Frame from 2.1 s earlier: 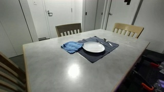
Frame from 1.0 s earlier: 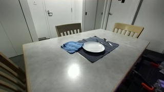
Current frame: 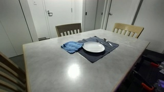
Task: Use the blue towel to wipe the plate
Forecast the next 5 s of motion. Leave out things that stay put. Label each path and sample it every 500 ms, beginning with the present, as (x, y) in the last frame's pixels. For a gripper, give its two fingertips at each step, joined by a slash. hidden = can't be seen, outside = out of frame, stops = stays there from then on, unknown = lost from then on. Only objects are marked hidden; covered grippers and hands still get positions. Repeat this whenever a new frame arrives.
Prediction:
gripper: outside (102, 2)/(99, 1) (93, 10)/(91, 9) (93, 11)/(90, 10) (88, 18)/(85, 18) (83, 24)/(81, 24) (83, 24)/(80, 24) (81, 26)/(77, 26) (80, 31)/(75, 32) (79, 37)/(74, 39) (78, 40)/(73, 43)

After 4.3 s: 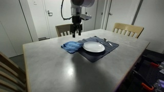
gripper: (79, 35)/(74, 37) (79, 39)/(74, 42) (77, 41)/(72, 44) (76, 41)/(71, 45) (75, 42)/(69, 45) (75, 43)/(69, 46) (75, 44)/(69, 47) (74, 45)/(70, 47) (72, 46)/(72, 46) (72, 45)/(72, 45) (72, 41)/(71, 41)

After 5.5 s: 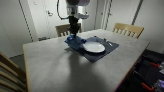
blue towel: (75, 42) (80, 44) (83, 47) (87, 47) (92, 47) (98, 48) (101, 49) (97, 50) (93, 51) (91, 49) (92, 48)
gripper: (75, 38)/(75, 38) (80, 39)/(79, 39) (82, 43)/(82, 43) (87, 45)/(87, 45) (92, 45)/(92, 45) (97, 45)/(96, 45) (101, 47)/(101, 48) (98, 48)/(98, 48) (93, 48)/(93, 48) (88, 47)/(87, 47) (87, 44)/(87, 44)

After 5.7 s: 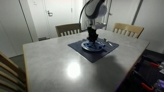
blue towel: (94, 46) (92, 46) (90, 47) (90, 47) (94, 46) (97, 49) (93, 48) (92, 47) (97, 47) (98, 48) (96, 48)
gripper: (94, 45)/(94, 45) (95, 47)/(95, 47) (90, 48)/(90, 48) (88, 45)/(88, 46) (94, 45)/(93, 45) (96, 47)/(96, 47) (92, 47)/(91, 48) (91, 46)/(90, 46) (97, 46)/(97, 46) (98, 47)/(97, 48) (96, 47)/(96, 47)

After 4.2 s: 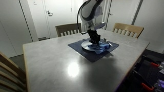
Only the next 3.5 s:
blue towel: (99, 48) (98, 49) (96, 48) (88, 43) (78, 41) (72, 42) (71, 44) (70, 45)
gripper: (99, 47)/(98, 47) (97, 48)/(96, 48) (95, 46)/(95, 46) (88, 39)/(88, 39) (78, 36)/(78, 36) (72, 37)/(72, 38) (71, 42)/(71, 42) (72, 42)/(70, 43)

